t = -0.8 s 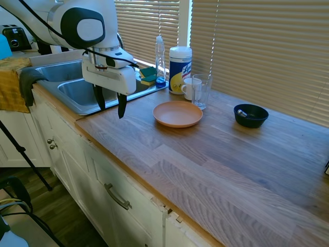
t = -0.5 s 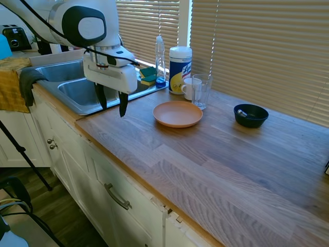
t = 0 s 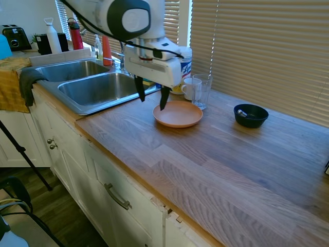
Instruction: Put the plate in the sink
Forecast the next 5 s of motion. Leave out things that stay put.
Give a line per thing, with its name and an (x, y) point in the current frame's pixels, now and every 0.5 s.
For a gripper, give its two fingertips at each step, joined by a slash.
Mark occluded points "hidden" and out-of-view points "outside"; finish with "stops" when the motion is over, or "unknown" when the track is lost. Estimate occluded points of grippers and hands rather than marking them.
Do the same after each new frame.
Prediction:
orange plate: (178, 114) (178, 114) (178, 114) (178, 114) (174, 113) (171, 112) (169, 112) (166, 109) (151, 95) (124, 74) (109, 72)
gripper: (160, 108)/(142, 100) (199, 110)/(180, 102) (206, 120)/(187, 110) (200, 122)/(182, 112) (198, 121)/(180, 112) (193, 119)/(185, 115) (191, 118)/(189, 117) (186, 118)/(185, 117) (174, 98)/(174, 98) (140, 76)/(140, 76) (126, 74)/(126, 74)

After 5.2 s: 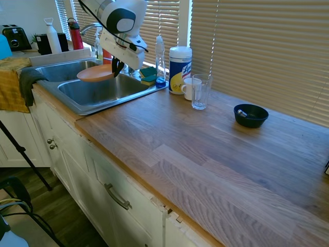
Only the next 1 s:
orange plate: (98, 73) (97, 88) (100, 103)
gripper: (116, 75)/(116, 75) (113, 89)/(113, 89) (114, 101)/(114, 101)

